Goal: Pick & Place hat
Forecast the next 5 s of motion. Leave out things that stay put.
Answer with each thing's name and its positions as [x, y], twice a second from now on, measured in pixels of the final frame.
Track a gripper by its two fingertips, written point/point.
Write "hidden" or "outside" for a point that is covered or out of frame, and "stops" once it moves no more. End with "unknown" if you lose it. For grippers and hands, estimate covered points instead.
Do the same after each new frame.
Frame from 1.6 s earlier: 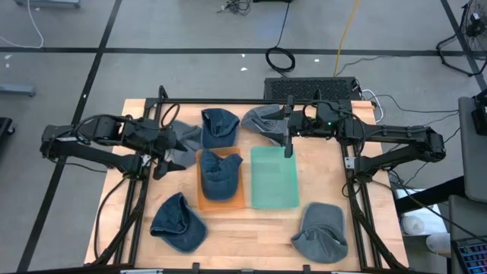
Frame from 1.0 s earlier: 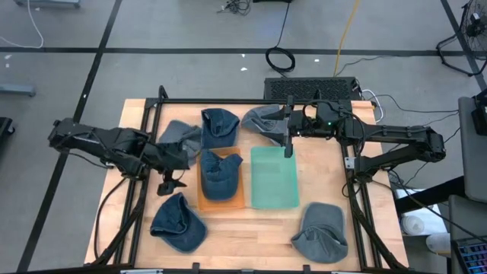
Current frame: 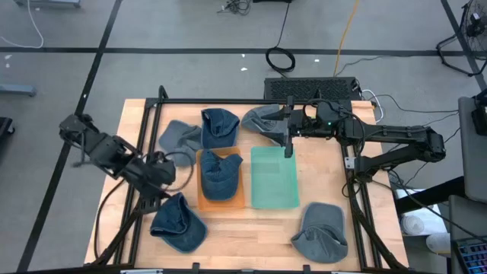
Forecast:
dark blue baseball cap: [179, 225] [179, 225] [179, 225] [179, 225] [179, 225] [179, 225] [179, 225] [181, 230] [175, 228] [168, 224] [174, 218]
robot's left gripper: [171, 185]/[171, 197] [171, 188]/[171, 201] [178, 187]/[176, 203] [189, 191]/[184, 210] [189, 197]/[183, 214] [190, 202]/[184, 218] [188, 209]/[184, 220] [185, 216]/[184, 217] [178, 216]/[178, 217] [171, 211]/[170, 211] [175, 202]/[175, 202]

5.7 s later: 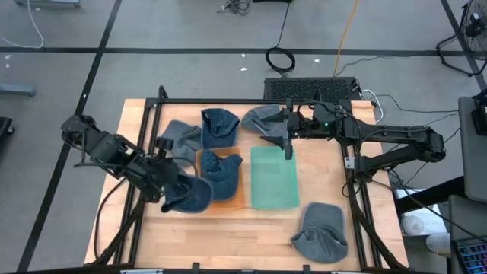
dark blue baseball cap: [186, 192] [189, 165] [187, 150] [186, 142] [187, 141] [194, 140] [206, 140] [218, 139] [228, 138] [232, 139] [236, 142]
robot's left gripper: [179, 172]/[178, 172] [183, 153]/[183, 153] [182, 146]/[182, 146] [184, 144]/[184, 144] [184, 141]/[185, 142] [189, 139]/[189, 140] [198, 139]/[198, 139] [217, 137]/[217, 137] [227, 136]/[227, 137] [230, 134]/[231, 134] [234, 138]/[235, 138]
robot's right gripper: [261, 136]/[262, 121] [261, 140]/[262, 126] [261, 156]/[260, 141] [263, 163]/[261, 149] [267, 161]/[265, 149] [267, 160]/[265, 147] [266, 158]/[266, 144] stops

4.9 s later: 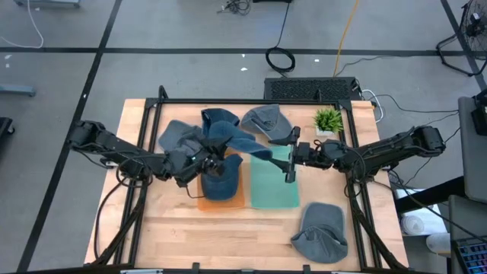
dark blue baseball cap: [235, 141] [237, 146] [240, 151] [241, 153] [241, 152] [248, 148] [250, 158] [255, 182] [256, 183] [251, 183] [250, 184]
robot's left gripper: [233, 136]/[233, 137] [237, 143]/[238, 143] [238, 150]/[239, 154] [231, 155]/[233, 160] [223, 145]/[231, 160] [210, 146]/[222, 170] [189, 129]/[201, 151] [199, 135]/[204, 152] [216, 156]/[216, 169] [228, 164]/[231, 175] [237, 176]/[236, 185]
robot's right gripper: [266, 157]/[268, 142] [266, 151]/[267, 145] [266, 149]/[267, 149] [269, 145]/[269, 145] [269, 145]/[269, 145] [274, 141]/[274, 141] [274, 144]/[274, 144] [282, 172]/[282, 172] [282, 176]/[282, 176] [276, 178]/[276, 178] [276, 178]/[276, 178]

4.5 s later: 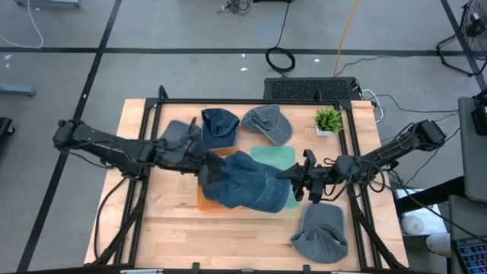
dark blue baseball cap: [251, 183] [250, 184] [244, 178] [236, 170] [224, 162] [209, 154] [201, 148] [211, 159] [207, 156] [204, 176] [213, 181]
robot's left gripper: [228, 164]/[231, 175] [237, 176]/[236, 185] [235, 183]/[233, 186] [230, 179]/[230, 180] [212, 155]/[212, 156] [206, 147]/[206, 148] [204, 142]/[204, 143] [213, 162]/[213, 162] [209, 163]/[209, 164] [205, 181]/[205, 181] [211, 180]/[211, 181]
robot's right gripper: [276, 178]/[276, 178] [276, 178]/[276, 178] [276, 178]/[276, 178] [276, 179]/[276, 176] [276, 158]/[279, 151] [281, 130]/[286, 123] [281, 124]/[286, 118] stops

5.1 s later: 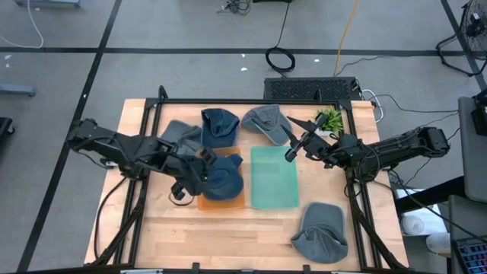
robot's left gripper: [212, 180]/[212, 181] [210, 182]/[210, 182] [206, 183]/[205, 184] [211, 179]/[211, 180] [216, 168]/[215, 170] [219, 148]/[215, 164] [217, 155]/[214, 175] [214, 162]/[213, 172] [218, 163]/[218, 163] [216, 162]/[216, 164] [222, 162]/[221, 169]
robot's right gripper: [281, 124]/[286, 118] [279, 126]/[284, 120] [279, 126]/[284, 120] [278, 128]/[283, 121] [277, 129]/[282, 122] stops

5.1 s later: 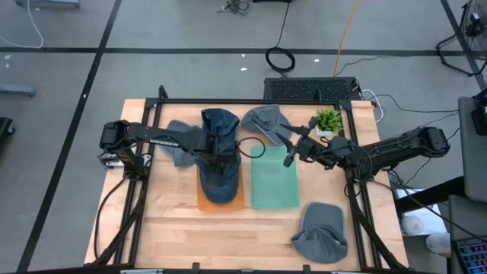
robot's left gripper: [220, 161]/[220, 170] [215, 150]/[214, 164] [210, 128]/[210, 142] [196, 113]/[199, 129] [194, 107]/[201, 120] [193, 108]/[201, 122] [193, 109]/[202, 125] [193, 109]/[204, 123] [198, 99]/[211, 110] [198, 92]/[212, 100] [212, 90]/[225, 100]
robot's right gripper: [275, 132]/[280, 125] [278, 129]/[283, 122] [274, 141]/[279, 131] [272, 149]/[278, 135] [272, 149]/[278, 136] [272, 149]/[278, 135] [272, 149]/[278, 135] [275, 141]/[282, 128] [283, 135]/[291, 122] stops

